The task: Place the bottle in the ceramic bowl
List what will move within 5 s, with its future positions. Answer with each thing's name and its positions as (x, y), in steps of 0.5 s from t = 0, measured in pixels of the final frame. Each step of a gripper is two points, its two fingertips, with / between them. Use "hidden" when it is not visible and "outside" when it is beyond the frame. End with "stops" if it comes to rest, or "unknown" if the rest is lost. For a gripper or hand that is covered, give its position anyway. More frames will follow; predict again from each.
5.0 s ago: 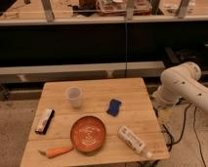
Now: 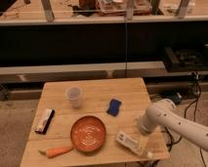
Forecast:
white-labelled plastic bottle: (133, 145) (129, 142) (126, 140) (124, 138) (124, 139) (124, 139) (121, 135) (116, 131) (112, 129) (106, 128) (99, 127)
terracotta ceramic bowl: (88, 135) (88, 135) (88, 135) (88, 135) (88, 135) (88, 135) (86, 134) (82, 134) (79, 135) (73, 136) (67, 138)
orange toy carrot: (56, 152) (56, 152) (56, 152) (56, 152) (56, 152) (56, 152) (56, 152) (56, 152) (53, 152) (50, 153) (46, 154)
robot's right gripper: (137, 144)/(134, 121) (137, 144)/(134, 121) (136, 144)/(133, 122) (136, 145)/(133, 122) (136, 143)/(134, 125) (136, 141)/(134, 126) (136, 136)/(135, 131) (132, 133)/(130, 127) (128, 130)/(127, 124) (122, 126)/(120, 121) (116, 124)/(114, 118)

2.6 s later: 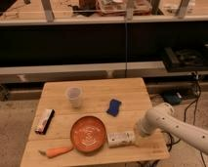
white-labelled plastic bottle: (124, 139) (120, 134) (116, 131) (111, 129) (104, 128) (97, 127) (87, 129) (77, 131) (71, 132) (63, 134) (53, 143)
terracotta ceramic bowl: (88, 135) (85, 134) (82, 134) (78, 135) (72, 137) (66, 139) (57, 142) (50, 145) stops
orange toy carrot: (56, 152) (56, 152) (55, 152) (53, 152) (49, 153) (45, 155) (38, 157) (33, 160) stops
robot's right gripper: (136, 140)/(134, 127) (136, 136)/(135, 131) (131, 132)/(130, 127) (127, 129)/(126, 123) (119, 126)/(117, 120) (114, 124)/(112, 118) (104, 123)/(101, 118) (94, 124)/(91, 119) (89, 124)/(86, 118) (83, 124)/(80, 118) (72, 133)/(69, 127)

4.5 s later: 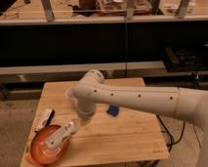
white-labelled plastic bottle: (63, 134) (53, 143) (52, 142) (50, 141) (50, 140) (50, 141) (50, 140) (51, 140) (51, 139) stops
robot's right gripper: (83, 124)/(80, 118) (72, 133)/(69, 127) (69, 128)/(69, 126) (68, 128)/(67, 127) (66, 128)/(66, 127) (65, 128)/(64, 127) (64, 128)/(63, 127) (64, 127)/(63, 126) (65, 127)/(64, 125) (65, 126)/(63, 124) (66, 128)/(62, 122)

